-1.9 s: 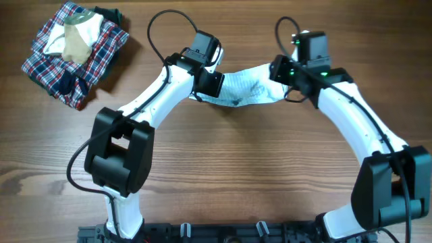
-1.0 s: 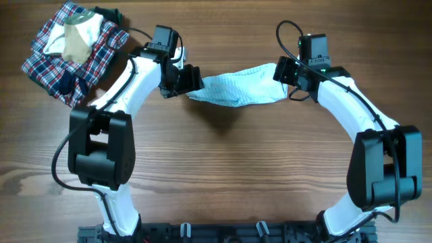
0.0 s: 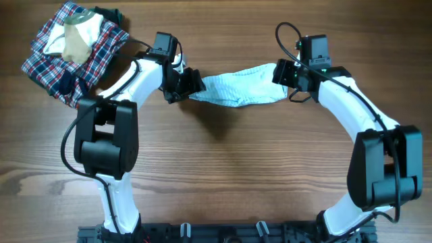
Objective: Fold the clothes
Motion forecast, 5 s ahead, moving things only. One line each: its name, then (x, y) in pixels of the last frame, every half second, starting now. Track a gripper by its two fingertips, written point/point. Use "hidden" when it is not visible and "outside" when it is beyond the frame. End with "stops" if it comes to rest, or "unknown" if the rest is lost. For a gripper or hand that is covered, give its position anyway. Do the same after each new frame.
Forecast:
light blue striped garment: (242, 87) (245, 87) (248, 86) (242, 87) (233, 88) (240, 88) (245, 88) stops
robot's left gripper: (187, 97)/(206, 89) (194, 95)/(210, 87) (203, 94)/(204, 94) (196, 96)/(197, 96) (188, 89)/(188, 89) (214, 88)/(214, 88) (231, 89)/(232, 89) (236, 87)/(239, 88) (231, 88)/(251, 91) (207, 74)/(238, 77) (179, 72)/(210, 67)
robot's right gripper: (276, 72)/(299, 78) (276, 72)/(299, 77) (276, 72)/(299, 78) (276, 72)/(299, 77) (277, 72)/(299, 77) (277, 72)/(299, 77) (287, 72)/(309, 78) (289, 73)/(310, 79) (288, 73)/(310, 79) (272, 80)/(292, 90) (263, 80)/(282, 91)

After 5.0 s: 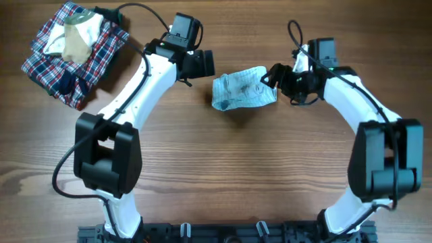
light blue striped garment: (244, 88) (244, 88) (242, 88) (238, 88) (242, 85) (251, 82) (249, 83) (248, 83) (242, 84) (238, 83) (238, 84)
robot's left gripper: (179, 72)/(210, 67) (180, 74)/(211, 69) (180, 74)/(211, 69) (180, 76)/(210, 72) (178, 79)/(209, 75) (179, 79)/(210, 75) (204, 83)/(232, 81) (209, 86)/(235, 86) (208, 91)/(234, 91) (208, 91)/(235, 91) (195, 88)/(225, 89)
robot's right gripper: (263, 80)/(282, 91) (260, 85)/(278, 96) (259, 86)/(272, 94) (263, 89)/(264, 89) (272, 88)/(273, 88) (278, 75)/(278, 75) (272, 78)/(273, 78) (272, 78)/(272, 78) (258, 79)/(259, 79) (245, 78)/(245, 78) (244, 80)/(244, 80)

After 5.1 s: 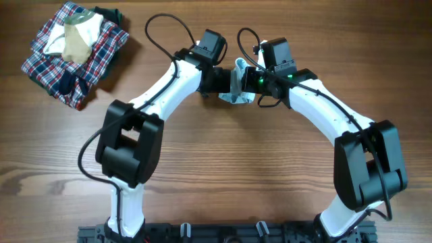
robot's left gripper: (194, 84)/(224, 85) (189, 81)/(219, 82) (188, 79)/(218, 79) (196, 75)/(227, 79) (143, 77)/(174, 71) stops
robot's right gripper: (244, 80)/(244, 80) (226, 83)/(241, 84) (227, 81)/(246, 83) (292, 53)/(292, 54) (247, 79)/(247, 79) (236, 85)/(236, 85) (235, 89)/(236, 89) (229, 69)/(229, 69) (226, 87)/(226, 87) (227, 84)/(227, 84) (241, 71)/(259, 79)

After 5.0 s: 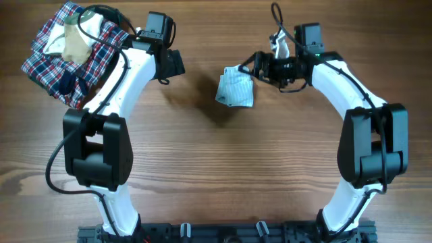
light blue striped garment: (236, 87) (236, 86) (236, 86) (236, 86) (236, 86) (236, 86) (236, 87) (239, 87) (237, 86) (229, 78) (201, 54)
robot's left gripper: (143, 76)/(174, 69) (146, 76)/(177, 69) (181, 65)/(213, 65) (196, 82)/(222, 75) (209, 90)/(231, 82) (217, 89)/(235, 79) (225, 91)/(243, 80) (228, 92)/(238, 86) (232, 92)/(232, 92) (228, 89)/(228, 89) (209, 65)/(209, 64)
robot's right gripper: (241, 71)/(259, 79) (245, 79)/(267, 85) (295, 69)/(313, 84) (298, 67)/(314, 81) (313, 64)/(326, 80) (312, 63)/(324, 79) (291, 59)/(304, 74) stops

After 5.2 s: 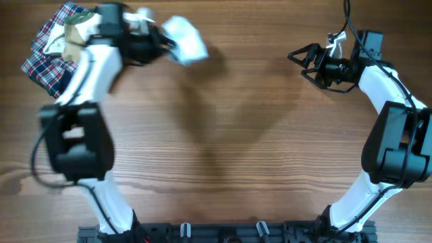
light blue striped garment: (184, 41) (78, 23) (59, 31) (66, 38) (64, 39) (62, 40) stops
robot's left gripper: (175, 45)/(175, 45) (59, 42)/(60, 41) (58, 41)/(58, 40) (69, 53)/(75, 32) (64, 50)/(72, 26) (51, 42)/(63, 18) (56, 29)/(88, 15) (164, 52)/(204, 70) (168, 64)/(207, 78) stops
robot's right gripper: (290, 57)/(302, 72) (290, 57)/(302, 72) (289, 57)/(302, 73) (289, 58)/(301, 74) (289, 58)/(301, 74) (289, 58)/(300, 74) (310, 47)/(329, 65) (338, 84)/(368, 104) (349, 101)/(385, 120) (349, 101)/(385, 119) (353, 87)/(389, 104)

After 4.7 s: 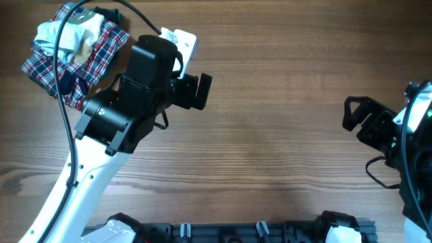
robot's left gripper: (168, 64)/(207, 78) (167, 64)/(207, 78) (167, 64)/(207, 78) (167, 64)/(207, 78) (167, 64)/(207, 78) (167, 64)/(207, 78) (160, 89)/(197, 102) (144, 124)/(177, 133) (123, 124)/(159, 130) (118, 128)/(153, 130) (118, 128)/(153, 130)
robot's right gripper: (349, 100)/(384, 119) (344, 93)/(381, 103) (309, 121)/(343, 114) (307, 123)/(343, 116) (301, 127)/(334, 122) stops

